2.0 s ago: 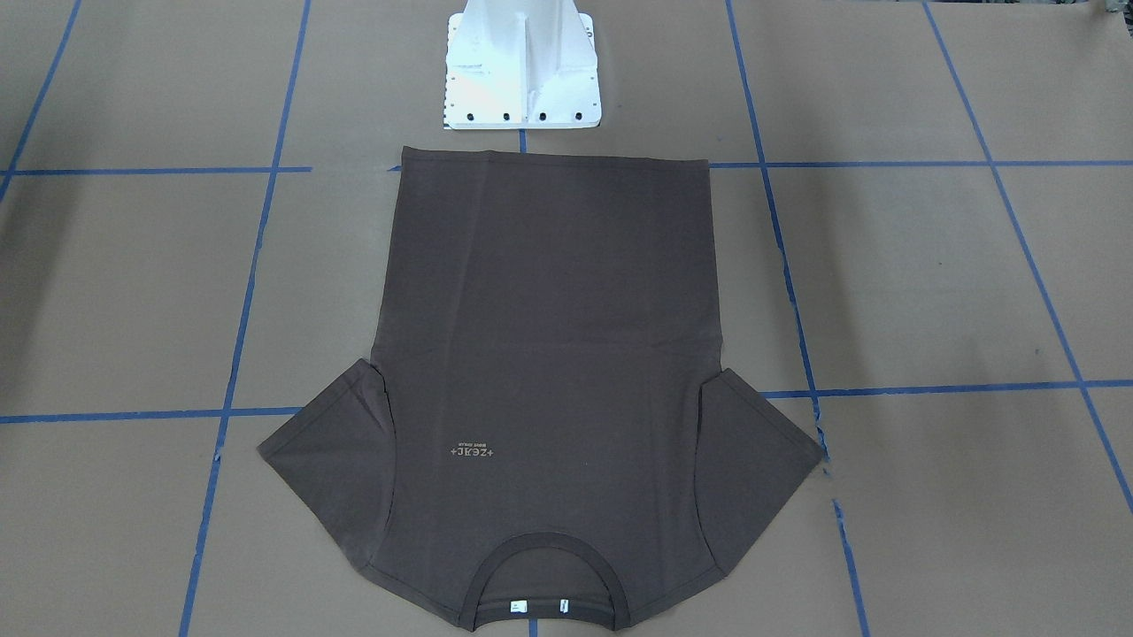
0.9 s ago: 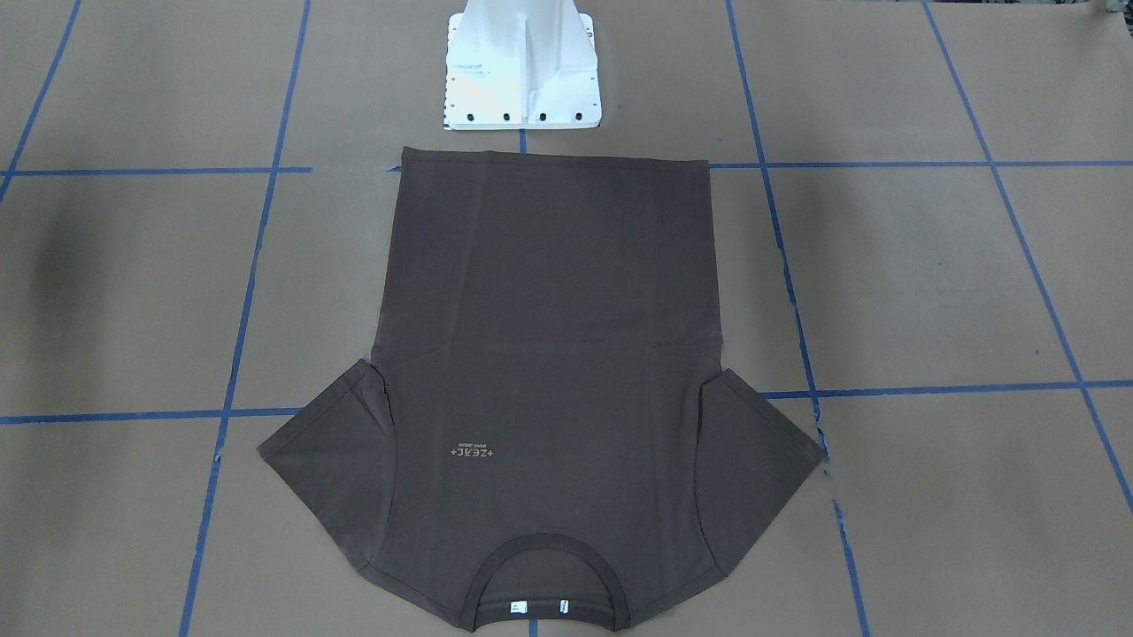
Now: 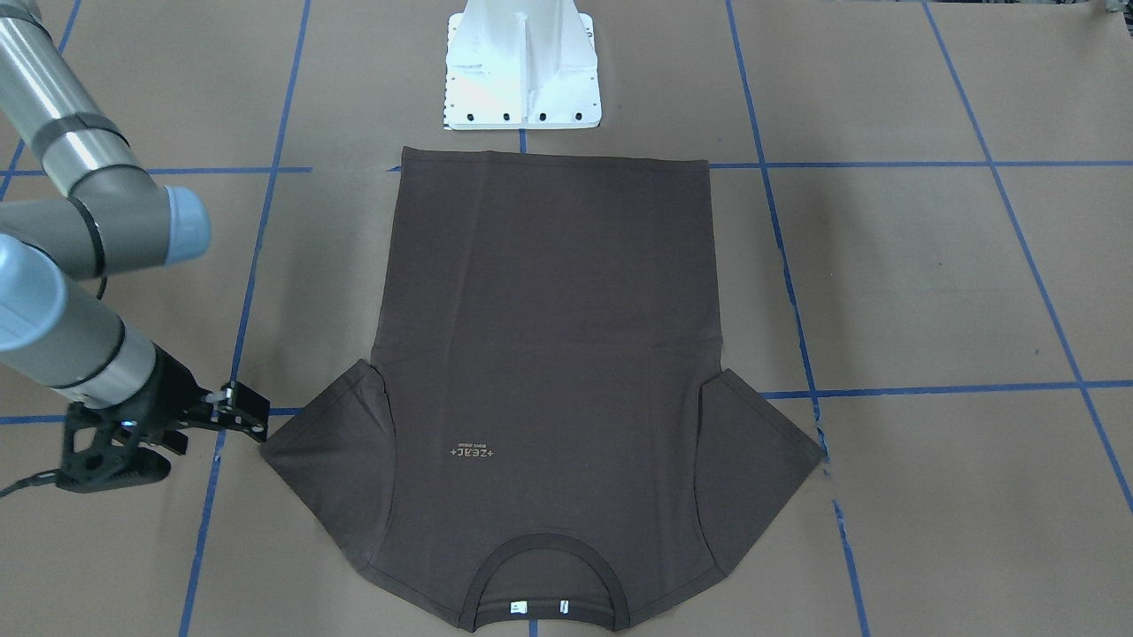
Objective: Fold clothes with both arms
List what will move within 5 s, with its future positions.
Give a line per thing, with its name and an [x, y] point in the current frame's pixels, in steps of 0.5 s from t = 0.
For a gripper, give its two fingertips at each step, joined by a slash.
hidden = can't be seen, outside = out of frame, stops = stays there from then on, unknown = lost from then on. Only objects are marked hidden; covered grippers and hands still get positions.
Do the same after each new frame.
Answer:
robot's right gripper: [267, 439]/[195, 451] [297, 439]/[229, 445] [296, 445]/[228, 450] [296, 447]/[232, 451] [300, 447]/[242, 450] [298, 449]/[261, 452] [300, 449]/[299, 450] [376, 445]/[375, 445] [472, 451]/[470, 452] [496, 450]/[466, 458] [478, 415]/[406, 427]

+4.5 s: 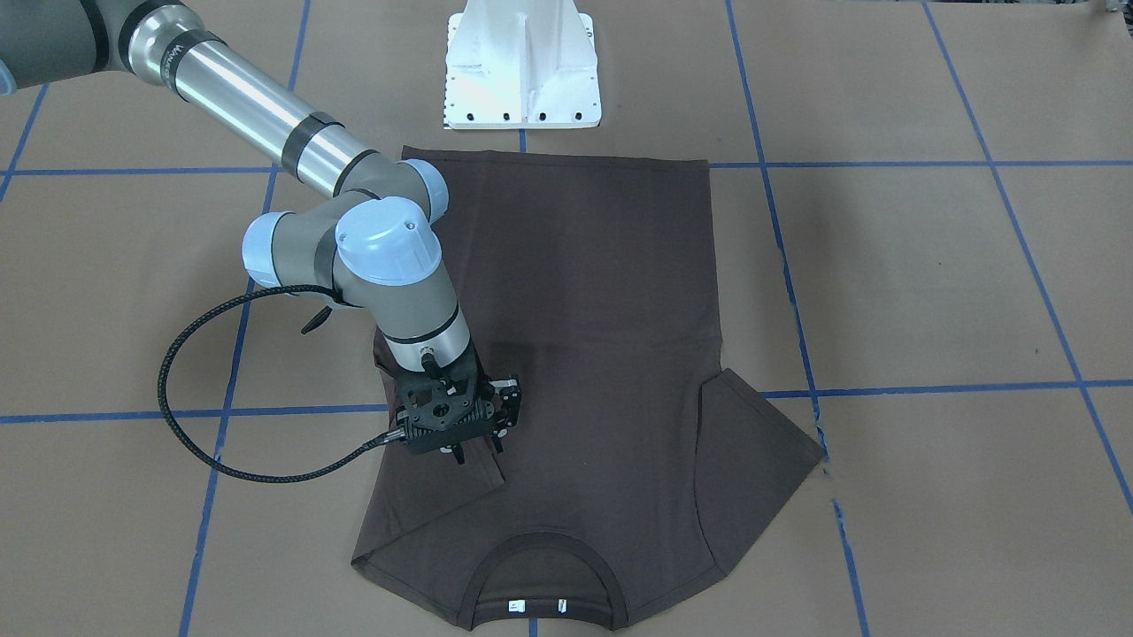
robot's left gripper: outside outside [1026, 387]/[959, 386] [871, 415]/[810, 423] [832, 438]/[774, 447] [839, 446]/[780, 455] [835, 451]/[781, 460] [826, 456]/[787, 463] [801, 464]/[795, 464] [774, 474]/[772, 474] [694, 480]/[692, 480]
robot's right gripper: [494, 451]/[468, 458] [482, 417]/[410, 430] [385, 374]/[310, 378] [355, 369]/[281, 371] [356, 369]/[281, 371] [358, 369]/[283, 371] [358, 370]/[283, 372] [357, 370]/[283, 372] [355, 371]/[280, 373] stops

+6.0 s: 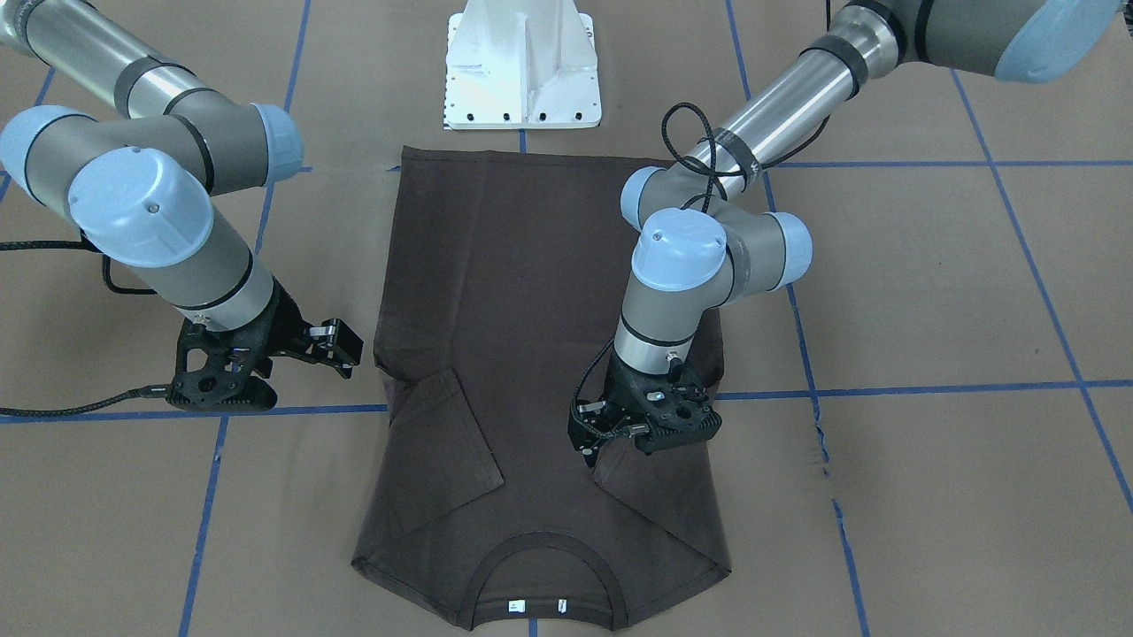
robot's left gripper: [639, 456]/[592, 465] [684, 394]/[621, 398] [705, 358]/[640, 360] [705, 355]/[640, 356] [703, 352]/[637, 352] [701, 349]/[635, 349] [701, 349]/[635, 349] [699, 347]/[633, 346] [700, 346]/[633, 346] [726, 314]/[666, 319] [740, 212]/[693, 225]
robot's right gripper: [347, 372]/[274, 372] [379, 314]/[315, 312] [432, 220]/[378, 211] [438, 178]/[387, 166] [437, 170]/[387, 157] [430, 170]/[383, 157] [430, 164]/[389, 153] [423, 161]/[401, 155] [414, 157]/[413, 157] stops

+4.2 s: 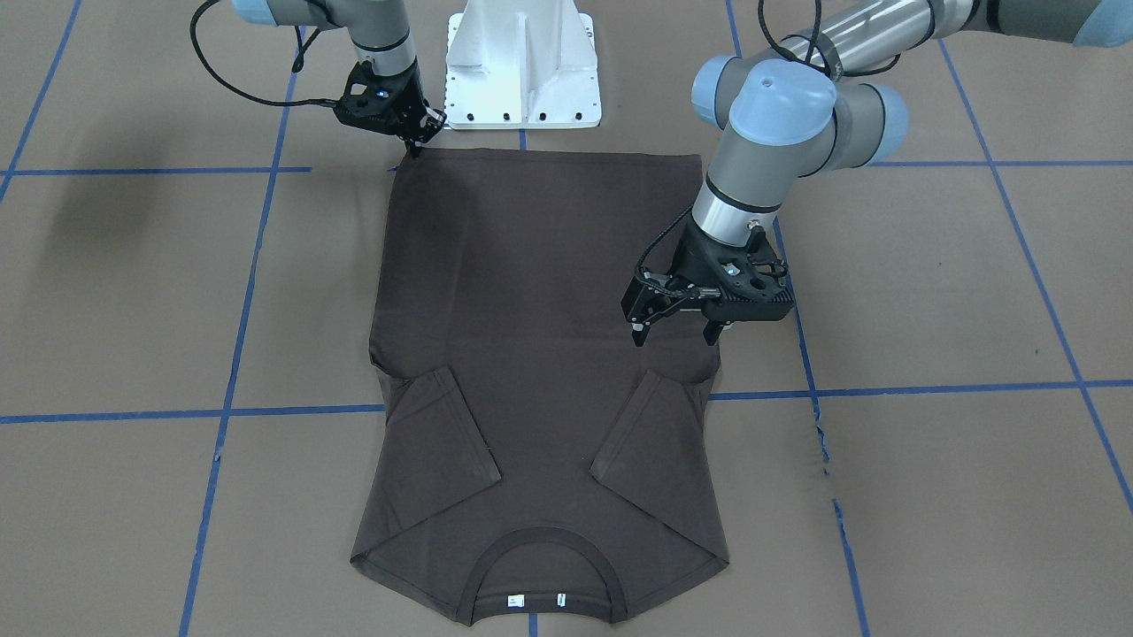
dark brown T-shirt: [544, 386] [544, 386] [544, 386] [544, 386] [544, 386] [544, 386] [544, 386] [544, 386] [543, 383] [542, 362] [542, 352]
robot's left gripper: [704, 345]/[638, 346] [738, 269]/[683, 277] [731, 188]/[688, 204] [709, 154]/[670, 172] [714, 155]/[677, 174] [713, 156]/[680, 174] [702, 164]/[686, 172] [694, 166]/[687, 170] [690, 161]/[689, 161] [686, 138]/[685, 139] [666, 85]/[666, 85]
robot's right gripper: [416, 155]/[415, 155] [419, 154]/[417, 153] [423, 153]/[422, 153] [428, 151]/[427, 151] [430, 151]/[429, 150] [430, 151]/[428, 151] [429, 151]/[428, 151] [428, 151]/[427, 151] [424, 150]/[423, 150] [399, 129]/[398, 129] [381, 88]/[380, 88]

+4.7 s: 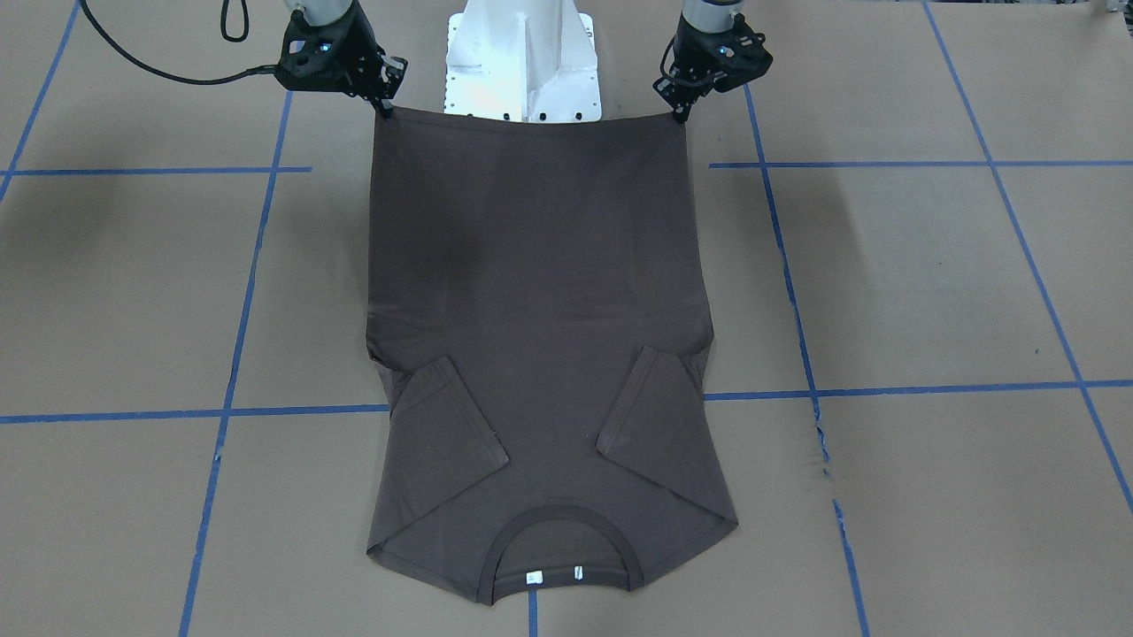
dark brown T-shirt: [542, 352] [542, 351] [542, 351] [542, 357] [544, 381] [546, 402] [548, 406] stops
robot's left gripper: [675, 116]/[675, 116] [664, 77]/[663, 77] [694, 119]/[694, 119] [728, 199]/[728, 199] [763, 305]/[762, 305] [744, 385]/[743, 386] [753, 430]/[752, 430] [773, 455]/[773, 455] [772, 457]/[771, 457] [765, 455]/[764, 456] [781, 445]/[743, 462]
robot's right gripper: [385, 108]/[384, 108] [380, 89]/[378, 89] [367, 147]/[365, 147] [358, 246]/[356, 246] [361, 393]/[359, 393] [372, 465]/[370, 464] [371, 470]/[369, 470] [360, 478]/[358, 478] [362, 479]/[360, 479] [374, 473]/[370, 472] [390, 473]/[348, 466]

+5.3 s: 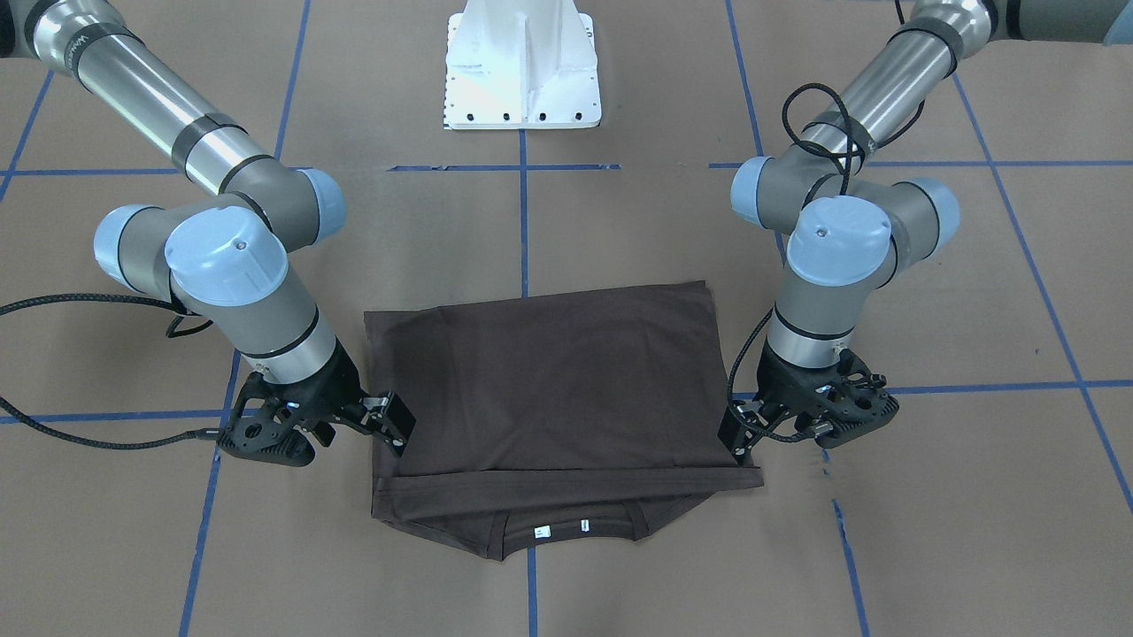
dark brown T-shirt: [552, 412] [552, 412] [552, 412] [548, 408] [534, 394] [519, 379] [491, 343] [460, 303] [434, 269] stops
robot's left gripper: [796, 440]/[740, 463] [794, 429]/[734, 452] [792, 426]/[731, 448] [790, 424]/[729, 446] [789, 422]/[728, 444] [788, 421]/[727, 443] [765, 407]/[705, 428] [718, 344]/[659, 360] [636, 233]/[595, 255] [624, 236]/[591, 257] [619, 239]/[593, 256]
robot's right gripper: [400, 452]/[334, 443] [405, 365]/[347, 363] [404, 342]/[363, 341] [394, 338]/[365, 338] [382, 328]/[380, 328] [354, 243]/[353, 243] [336, 133]/[335, 134] [370, 117]/[346, 123] [367, 153]/[313, 168] [367, 170]/[311, 185] [367, 171]/[311, 186]

